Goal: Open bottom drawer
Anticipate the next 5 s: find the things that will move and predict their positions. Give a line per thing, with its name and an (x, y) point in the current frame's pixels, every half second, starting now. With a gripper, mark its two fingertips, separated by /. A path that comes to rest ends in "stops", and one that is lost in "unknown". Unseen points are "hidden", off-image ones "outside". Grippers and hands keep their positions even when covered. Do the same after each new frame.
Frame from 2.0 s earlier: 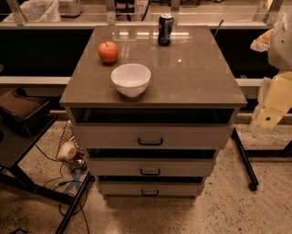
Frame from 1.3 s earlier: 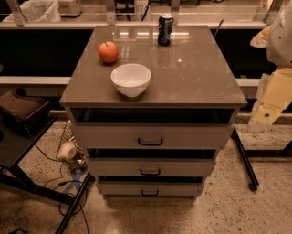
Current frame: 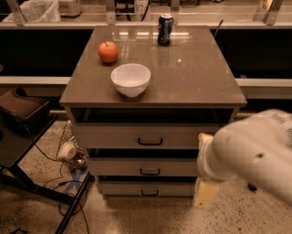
robot gripper with yellow fingers: (202, 135)/(200, 205) (187, 159)/(187, 221) (182, 167)/(182, 226) (179, 167)/(178, 224) (175, 169)/(171, 221) (176, 171)/(171, 221) (172, 176)/(169, 223) (168, 180)/(167, 226) (164, 184)/(165, 229) (159, 190)/(160, 232) (154, 193)/(155, 232)

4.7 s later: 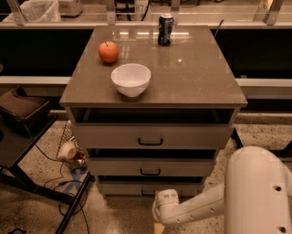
grey drawer with black handle: (150, 188) (150, 188) (150, 188) (150, 188) (150, 190) (150, 193) (149, 197) (150, 199) (150, 201) stops
robot gripper with yellow fingers: (157, 192)/(158, 232) (153, 193)/(153, 232) (148, 194)/(149, 232) (147, 192)/(148, 223) (148, 197)/(147, 215) (148, 205)/(148, 213) (148, 214)/(148, 221) (149, 216)/(149, 223) (152, 225)/(153, 229) (160, 232)/(161, 232) (168, 232)/(169, 232)

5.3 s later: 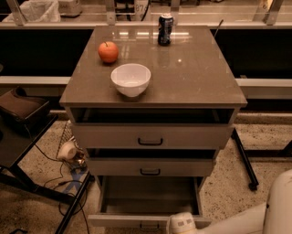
grey drawer with black handle: (150, 203) (150, 203) (150, 203) (150, 203) (150, 203) (150, 203) (150, 203) (149, 208) (149, 211) (149, 213) (149, 214)
robot gripper with yellow fingers: (172, 230)/(172, 232) (167, 213)/(169, 222) (166, 208)/(167, 218) (164, 206)/(165, 215) (164, 205)/(165, 214) (164, 206)/(166, 215) (166, 211)/(167, 218) (171, 220)/(172, 226) (178, 226)/(179, 229) (185, 232)/(186, 232) (187, 232)/(188, 232)

